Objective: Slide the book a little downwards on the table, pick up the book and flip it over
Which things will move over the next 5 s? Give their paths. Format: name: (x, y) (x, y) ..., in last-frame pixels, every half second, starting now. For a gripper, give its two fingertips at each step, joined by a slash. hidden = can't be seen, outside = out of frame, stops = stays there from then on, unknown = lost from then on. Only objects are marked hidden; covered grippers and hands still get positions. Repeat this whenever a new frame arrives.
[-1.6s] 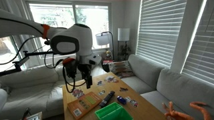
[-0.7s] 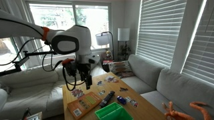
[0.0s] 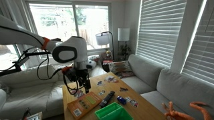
orange book: (85, 104) (85, 104) (85, 104) (85, 104) (84, 104) (83, 105) (78, 107) (75, 109) stops
gripper: (87, 93)/(81, 87) (87, 94)/(81, 88) (85, 100)/(79, 94) (84, 102)/(80, 98) (82, 102)/(82, 102) (80, 103)/(80, 103) (73, 106)/(73, 106) (72, 108)/(71, 106) (74, 105)/(68, 99) (74, 106)/(66, 100) (71, 107)/(60, 104)

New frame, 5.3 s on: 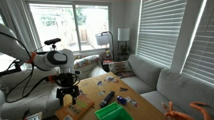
orange book: (75, 109) (75, 109) (75, 109) (75, 109) (75, 109) (75, 109) (75, 109) (76, 109) (78, 105) (79, 92) (82, 82)
gripper: (74, 105)/(62, 106) (74, 104)/(63, 106) (73, 107)/(61, 108) (71, 107)/(61, 107) (68, 109)/(58, 110) (65, 114)/(55, 115) (63, 116)/(56, 117) (62, 116)/(60, 116) (63, 111)/(62, 111) (68, 94)/(67, 94) (73, 88)/(72, 87)

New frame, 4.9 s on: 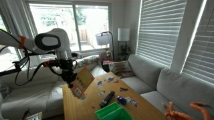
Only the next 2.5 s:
orange book: (81, 82) (84, 80) (81, 83) (77, 88) (77, 93) (77, 98)
gripper: (72, 88)/(71, 88) (74, 88)/(73, 87) (69, 89)/(68, 88) (64, 94)/(64, 93) (63, 101)/(62, 98) (66, 105)/(62, 97)

